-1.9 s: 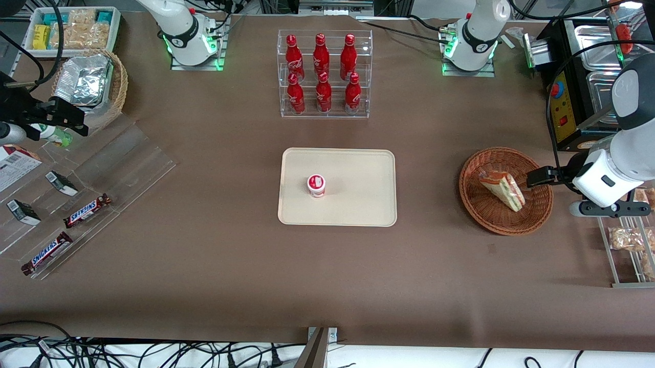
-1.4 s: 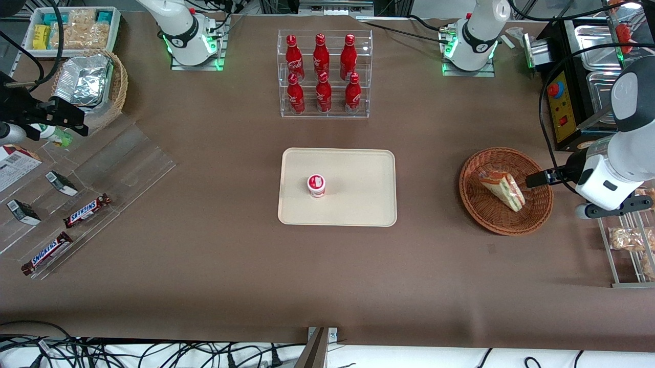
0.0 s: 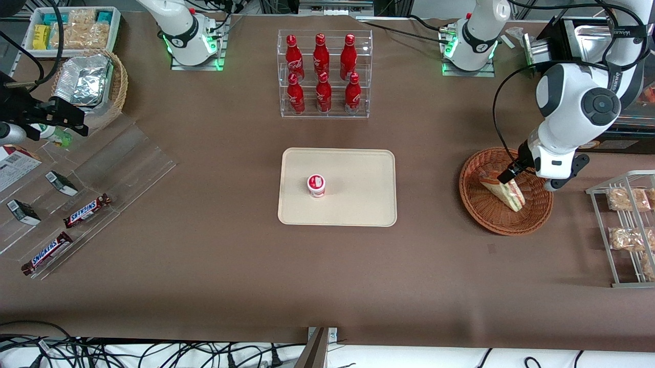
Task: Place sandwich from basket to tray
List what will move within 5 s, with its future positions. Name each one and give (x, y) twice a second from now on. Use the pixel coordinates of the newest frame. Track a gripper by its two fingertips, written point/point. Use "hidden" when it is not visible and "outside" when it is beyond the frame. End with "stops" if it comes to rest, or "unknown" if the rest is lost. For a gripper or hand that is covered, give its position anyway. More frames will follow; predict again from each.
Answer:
wrapped triangular sandwich: (503, 190) (503, 190) (503, 190) (503, 190) (503, 190) (503, 190) (503, 190) (503, 191) (509, 193) (499, 192) (456, 184)
gripper: (501, 180)/(522, 162) (497, 184)/(516, 164) (491, 186)/(511, 167) (492, 186)/(513, 167) (492, 188)/(512, 170) (494, 192)/(515, 173) (494, 192)/(514, 174) (500, 188)/(508, 180) (505, 190)/(512, 182) (500, 188)/(509, 180) (459, 179)/(470, 175)

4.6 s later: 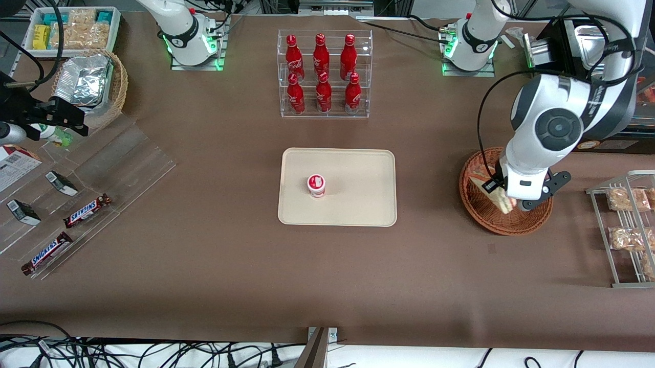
wrapped triangular sandwich: (494, 191) (442, 182) (391, 173) (363, 177) (362, 185) (363, 189) stops
gripper: (492, 186)/(501, 179) (444, 174)/(456, 170) (387, 153)/(399, 153) (354, 157)/(365, 157) (358, 169)/(368, 169) (359, 175)/(369, 175) (358, 178)/(368, 177) (355, 178)/(373, 178) (344, 171)/(373, 168) (363, 164)/(396, 157) (406, 185)/(439, 174)

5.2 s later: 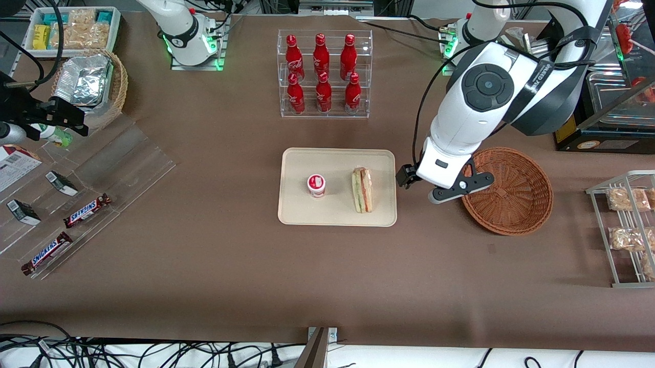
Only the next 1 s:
gripper: (406, 185)/(439, 175) (436, 196)/(470, 187) (515, 199)/(553, 198)

